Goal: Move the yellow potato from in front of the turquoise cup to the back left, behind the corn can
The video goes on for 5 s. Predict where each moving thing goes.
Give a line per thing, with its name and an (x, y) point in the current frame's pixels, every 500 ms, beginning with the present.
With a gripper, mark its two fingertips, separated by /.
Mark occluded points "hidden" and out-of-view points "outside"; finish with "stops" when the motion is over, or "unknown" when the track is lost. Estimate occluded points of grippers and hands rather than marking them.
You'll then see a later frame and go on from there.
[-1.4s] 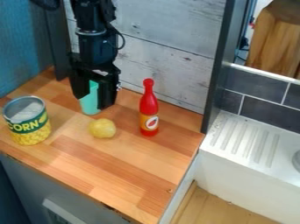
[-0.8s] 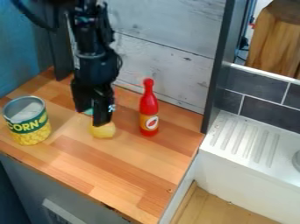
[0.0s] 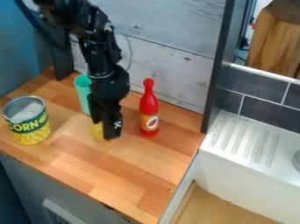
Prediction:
yellow potato: (102, 129) (100, 130) (86, 100) (70, 62) (49, 57) (33, 62) (40, 76) (46, 89) (52, 91) (54, 91) (54, 92)
black robot gripper: (97, 122)/(112, 138) (92, 127)/(105, 139) (79, 98)/(92, 107) (63, 60)/(77, 66) (39, 57)/(57, 61) (19, 63)/(42, 67) (27, 77)/(49, 81) (35, 90)/(55, 94) (34, 88)/(62, 92) (26, 70)/(57, 74) (7, 71)/(37, 75)

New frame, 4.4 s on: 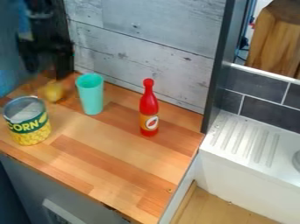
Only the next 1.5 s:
black robot gripper: (32, 72)/(62, 76) (8, 69)/(39, 72) (4, 81)/(30, 87) (0, 91)/(23, 99)

